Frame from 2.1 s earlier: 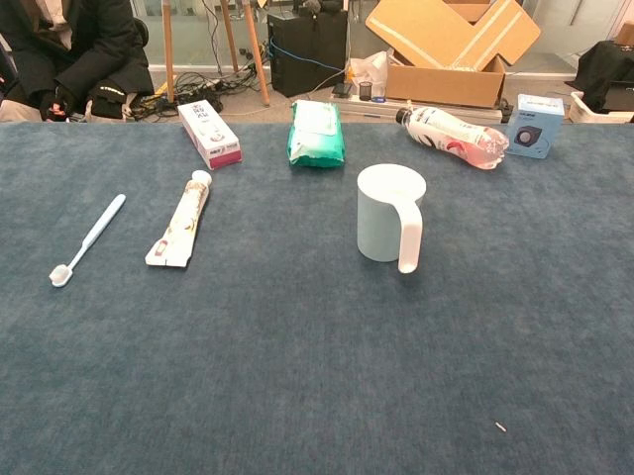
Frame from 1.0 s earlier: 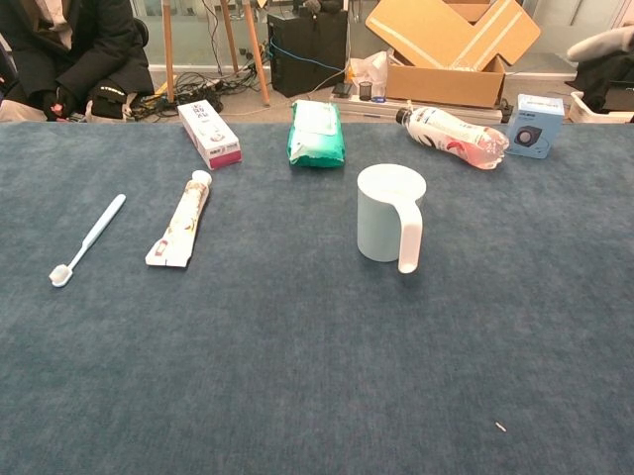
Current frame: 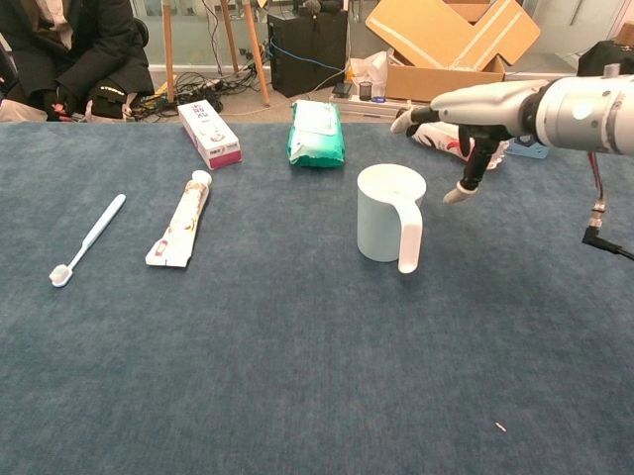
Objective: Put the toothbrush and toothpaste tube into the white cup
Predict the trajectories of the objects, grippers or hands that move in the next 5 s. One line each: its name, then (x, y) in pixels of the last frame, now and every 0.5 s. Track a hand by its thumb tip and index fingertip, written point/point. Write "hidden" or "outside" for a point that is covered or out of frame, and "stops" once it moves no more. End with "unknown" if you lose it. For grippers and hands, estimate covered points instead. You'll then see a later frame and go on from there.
white cup with handle: (390, 214) (390, 214) (390, 214) (386, 211) (379, 206) (327, 204) (273, 208) (244, 216) (241, 219) stops
right robot hand: (447, 200)/(392, 131) (422, 220)/(370, 152) (412, 226)/(359, 165) (404, 225)/(356, 168) (395, 218)/(359, 165) (343, 216)/(311, 161) (289, 218)/(259, 164) (257, 228)/(232, 170) (253, 233)/(225, 173) (249, 235)/(211, 172) (251, 222)/(212, 150)

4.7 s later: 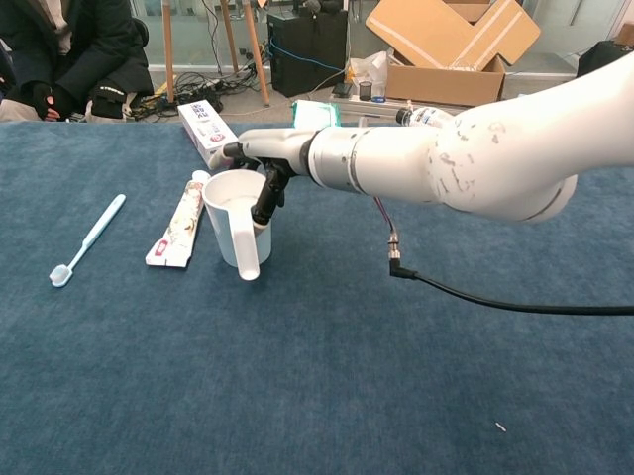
left robot hand: outside outside outside outside outside outside (8, 236)/(83, 221) (27, 254)/(105, 241) (35, 268)/(105, 257) (31, 275)/(95, 268) (19, 276)/(77, 272)
right robot hand: (249, 233)/(210, 166) (253, 215)/(213, 140) (338, 161)/(285, 69) (536, 171)/(462, 53) outside outside outside outside outside outside outside

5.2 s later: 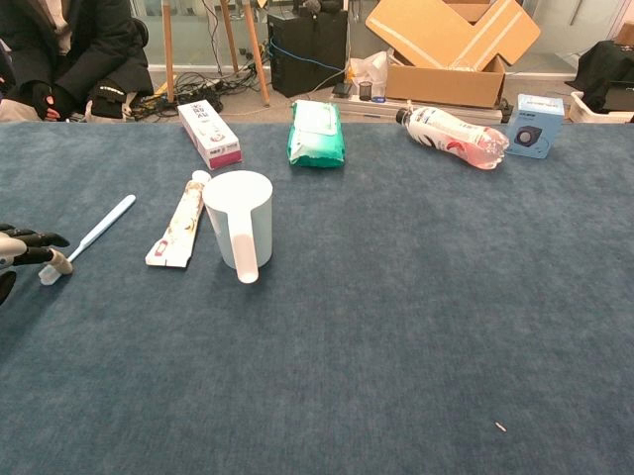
light blue toothbrush: (88, 239) (85, 238) (79, 238) (66, 236) (56, 235) stops
left robot hand: (12, 274)/(68, 271) (0, 271)/(53, 267) (0, 267)/(38, 261) (0, 261)/(19, 252) (0, 251)/(1, 239) (56, 209)/(64, 178) (93, 238)/(98, 204) (98, 247)/(103, 215) (101, 245)/(105, 220) (97, 240)/(102, 223) (95, 241)/(98, 226)

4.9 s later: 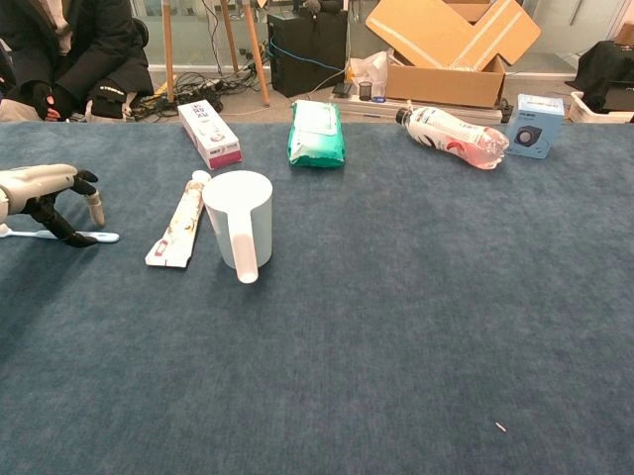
light blue toothbrush: (56, 235) (54, 237) (54, 237) (54, 237) (52, 242) (46, 239) (34, 220) (30, 188) (53, 127) (93, 82) (156, 71)
left robot hand: (95, 240)/(100, 225) (94, 242)/(91, 232) (92, 246)/(92, 231) (88, 245)/(87, 232) (87, 244)/(83, 233) (82, 240)/(76, 227) (68, 215)/(61, 202) (57, 174)/(50, 161) (77, 108)/(67, 92) (114, 48)/(102, 32) (177, 24)/(165, 7)

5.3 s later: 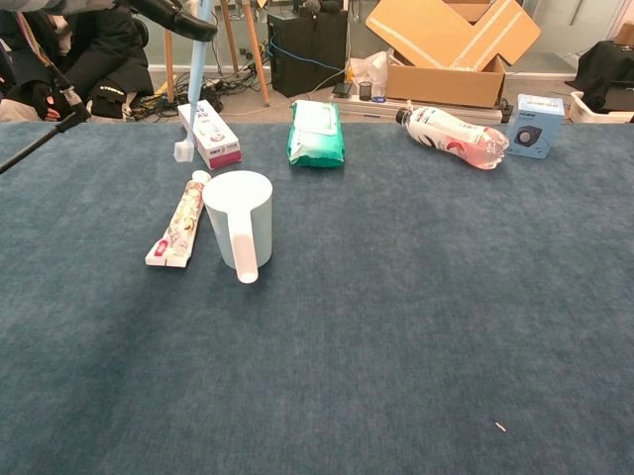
light blue toothbrush: (195, 77) (235, 82) (250, 110) (260, 163) (263, 190) stops
left robot hand: (215, 33)/(203, 15) (256, 34)/(245, 16) (271, 72)/(260, 53) (274, 105)/(271, 81) (240, 104)/(240, 56) (139, 146)/(157, 88) (56, 209)/(101, 158) (81, 208)/(140, 182) (119, 218)/(181, 206) (148, 236)/(207, 225) (156, 243)/(212, 232)

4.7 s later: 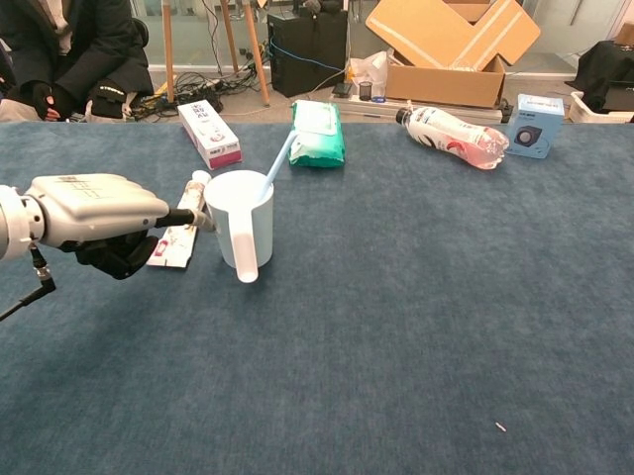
left robot hand: (156, 239)/(214, 230) (156, 244)/(212, 233) (149, 248)/(202, 236) (127, 247)/(180, 237) (107, 243)/(159, 232) (85, 229)/(137, 216) (77, 211)/(113, 160) (110, 210)/(124, 157) (145, 221)/(150, 177) (161, 231)/(162, 192) (168, 237)/(169, 200)

